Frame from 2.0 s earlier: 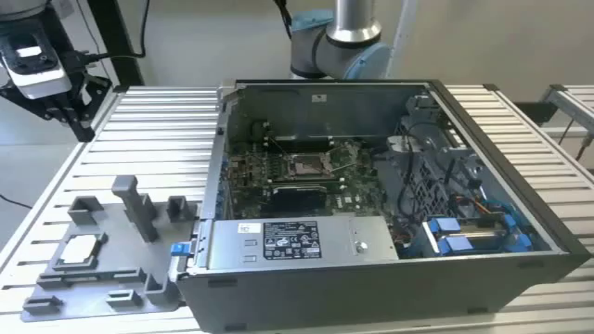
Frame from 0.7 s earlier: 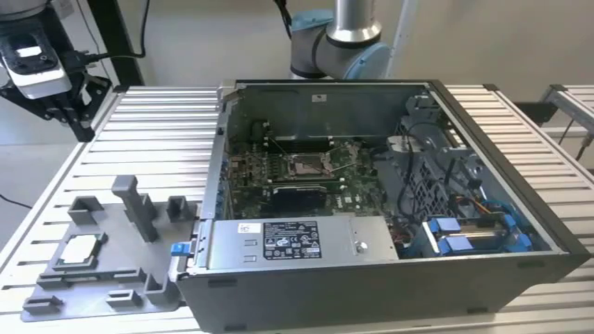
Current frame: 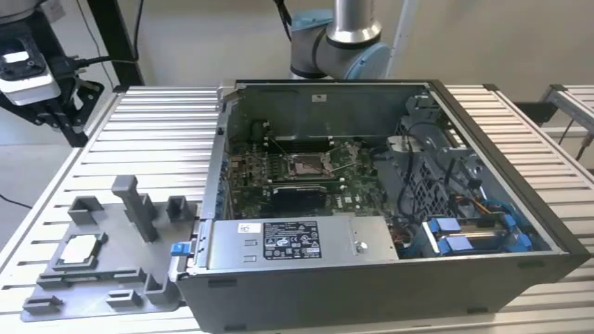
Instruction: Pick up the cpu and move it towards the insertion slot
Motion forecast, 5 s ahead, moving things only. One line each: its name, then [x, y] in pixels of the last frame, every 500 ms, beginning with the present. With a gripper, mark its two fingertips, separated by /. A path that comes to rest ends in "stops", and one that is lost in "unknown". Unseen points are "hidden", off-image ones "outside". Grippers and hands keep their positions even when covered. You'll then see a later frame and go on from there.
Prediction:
gripper: [87, 142]/[87, 142] [78, 149]/[78, 149] [68, 156]/[68, 156] [59, 165]/[59, 165] [55, 171]/[55, 171] [55, 173]/[55, 173] [54, 173]/[54, 173] [54, 173]/[54, 173] [54, 174]/[54, 174] [55, 178]/[55, 178] [56, 183]/[56, 183]

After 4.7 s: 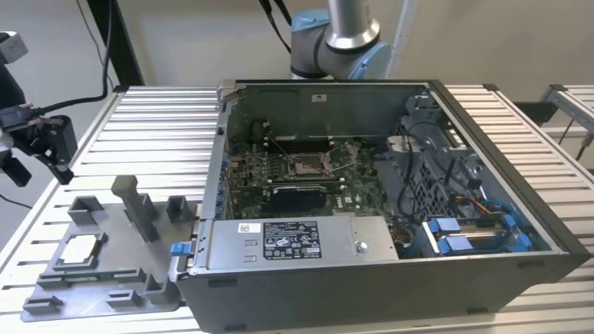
gripper: [55, 180]/[55, 180] [57, 184]/[57, 184] [60, 189]/[60, 189] [64, 192]/[64, 192] [67, 196]/[67, 196] [67, 200]/[67, 200] [90, 198]/[27, 202] [90, 204]/[27, 208] [92, 208]/[31, 212] [95, 211]/[34, 215] [97, 215]/[38, 219]

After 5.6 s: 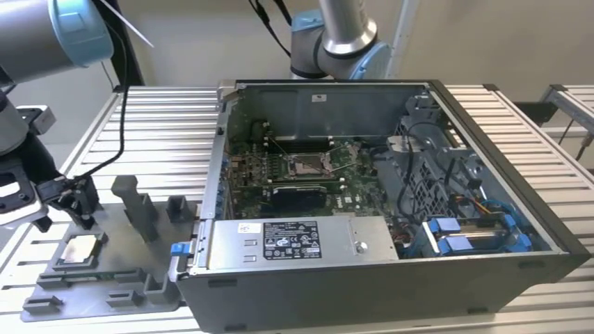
gripper: [101, 219]/[42, 223] [102, 226]/[44, 230] [104, 231]/[46, 235] [106, 235]/[48, 239] [107, 238]/[50, 243] [109, 241]/[52, 245] [110, 243]/[54, 247] [111, 244]/[54, 248] [111, 244]/[54, 248] [87, 250]/[87, 250] [87, 250]/[87, 250]

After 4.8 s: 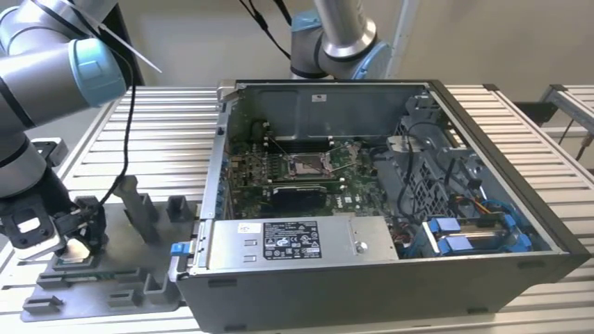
square silver CPU: [79, 249] [77, 247] [71, 243] [62, 236] [54, 226] [45, 217] [35, 208] [23, 197] hidden hidden hidden
gripper: [87, 250]/[87, 250] [86, 250]/[86, 250] [80, 244]/[80, 244] [73, 236]/[73, 236] [66, 227]/[66, 227] [59, 218]/[59, 218] [51, 209]/[51, 209] [42, 198]/[42, 198] [32, 187]/[32, 187] [22, 175]/[22, 175] [10, 162]/[10, 162]

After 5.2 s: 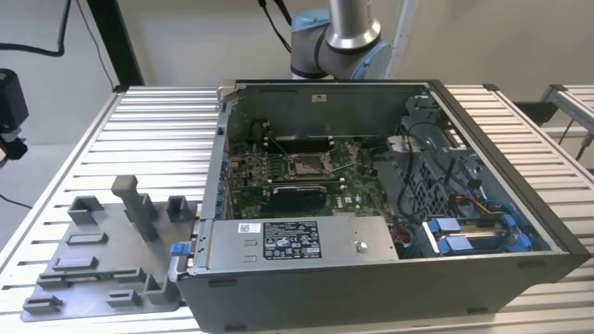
square silver CPU: hidden hidden hidden hidden [31, 141] [41, 140] [59, 138] [74, 137] [87, 136] [98, 134] [109, 133]
gripper: [6, 156]/[6, 156] outside [2, 145]/[2, 145] [21, 144]/[21, 144] [40, 142]/[40, 142] [58, 141]/[58, 141] [75, 140]/[75, 140] [90, 138]/[90, 138] [102, 137]/[102, 137] [114, 136]/[114, 136] [126, 135]/[126, 135]

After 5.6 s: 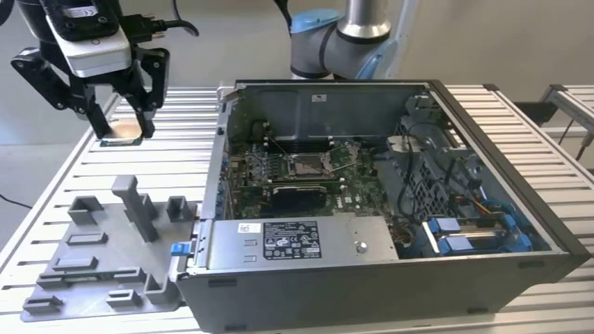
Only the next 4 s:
square silver CPU: [122, 132] [131, 131] [140, 131] [148, 130] [157, 130] [166, 130] [174, 129] [186, 129] [195, 129]
gripper: [138, 133]/[138, 133] [148, 133]/[148, 133] [155, 132]/[155, 132] [163, 132]/[163, 132] [169, 132]/[169, 132] [177, 132]/[177, 132] [187, 131]/[187, 131] [196, 131]/[196, 131] [205, 131]/[205, 131]

